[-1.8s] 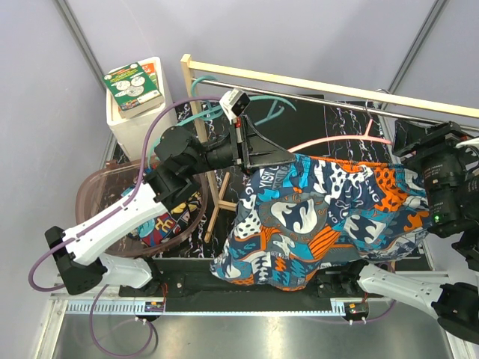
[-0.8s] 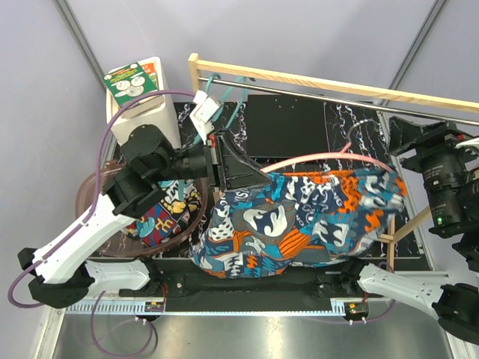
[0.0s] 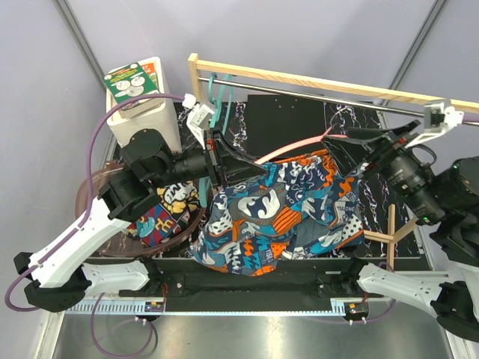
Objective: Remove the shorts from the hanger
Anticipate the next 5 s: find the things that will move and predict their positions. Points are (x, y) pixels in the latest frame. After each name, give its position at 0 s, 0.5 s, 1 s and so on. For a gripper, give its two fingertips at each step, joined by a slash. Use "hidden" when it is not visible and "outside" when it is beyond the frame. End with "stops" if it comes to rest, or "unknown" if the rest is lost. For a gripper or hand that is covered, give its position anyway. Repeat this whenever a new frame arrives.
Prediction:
blue and orange patterned shorts: (280, 215) (289, 214) (292, 215) (297, 214) (299, 212) (297, 213) (299, 214) (301, 216) (298, 223) (288, 225) (274, 226)
pink hanger: (314, 154) (323, 159) (329, 161) (333, 163) (337, 162) (337, 164) (333, 166) (326, 164) (306, 161) (309, 154) (301, 145)
teal hanger: (214, 136) (213, 135) (212, 133) (212, 127) (214, 124) (216, 122) stops
robot's left gripper: (265, 166)/(266, 168) (275, 165)/(275, 168) (281, 164)/(281, 166) (251, 142)/(253, 158) (266, 148)/(271, 157) (271, 154)/(271, 154) (264, 159)/(264, 159) (249, 168)/(249, 168) (270, 170)/(270, 170) (263, 171)/(263, 171) (266, 172)/(266, 172)
robot's right gripper: (324, 137)/(347, 129) (328, 131)/(342, 126) (345, 128)/(345, 128) (345, 133)/(345, 133) (350, 131)/(350, 131) (350, 131)/(350, 131) (368, 141)/(368, 141) (393, 142)/(393, 142) (339, 124)/(339, 124) (354, 124)/(354, 124) (352, 105)/(352, 105)

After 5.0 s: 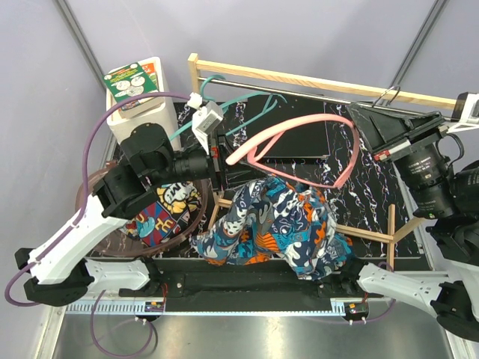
blue and orange patterned shorts: (277, 227) (247, 224) (190, 223) (172, 223) (166, 202) (152, 183) (142, 178) (138, 179) (146, 181) (152, 182) (151, 182)
pink hanger: (299, 145) (316, 147) (311, 149) (306, 152) (305, 154) (305, 155) (304, 155) (305, 157) (308, 177) (310, 198) (305, 213)
teal hanger: (219, 121) (217, 122) (218, 127) (217, 129) (215, 132) (217, 133) (222, 131) (225, 130) (220, 136) (216, 140) (215, 133)
robot's left gripper: (267, 172)/(267, 172) (203, 161)/(203, 161) (96, 151)/(96, 151) (108, 146)/(108, 146) (98, 122)/(98, 122) (23, 30)/(23, 30) (46, 33)/(46, 33) (117, 118)/(117, 118) (134, 184)/(144, 168) (124, 155)/(137, 144) (173, 115)/(181, 123)
robot's right gripper: (351, 104)/(351, 104) (367, 108)/(367, 108) (359, 111)/(359, 111) (354, 113)/(354, 113) (352, 115)/(352, 115) (353, 118)/(353, 118) (354, 117)/(354, 117) (351, 118)/(351, 118) (356, 133)/(356, 133) (343, 159)/(343, 159) (316, 169)/(316, 169)

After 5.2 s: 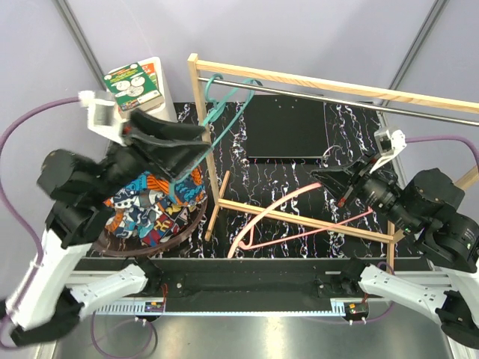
pink hanger: (304, 214) (307, 213) (307, 212) (298, 196) (269, 177) (263, 152) (267, 142) (271, 144) (267, 144) (263, 148) (263, 154)
teal hanger: (215, 131) (218, 122) (220, 126) (219, 123) (216, 126) (215, 131) (214, 136) (216, 139) (216, 138) (214, 125) (211, 123)
robot's left gripper: (208, 127)/(213, 140) (283, 170)/(296, 192) (286, 189)/(298, 207) (284, 194)/(286, 196) (243, 181)/(245, 182) (237, 162)/(238, 163) (240, 153)/(241, 153) (250, 150)/(252, 151) (243, 150)/(249, 152) (215, 147)/(234, 154) (185, 151)/(197, 163)
robot's right gripper: (315, 169)/(315, 169) (320, 170)/(320, 170) (318, 169)/(318, 169) (307, 170)/(325, 160) (313, 169)/(337, 157) (319, 165)/(342, 154) (325, 166)/(348, 155) (327, 166)/(350, 156) (324, 167)/(346, 157) (311, 166)/(333, 158) (292, 170)/(315, 168)

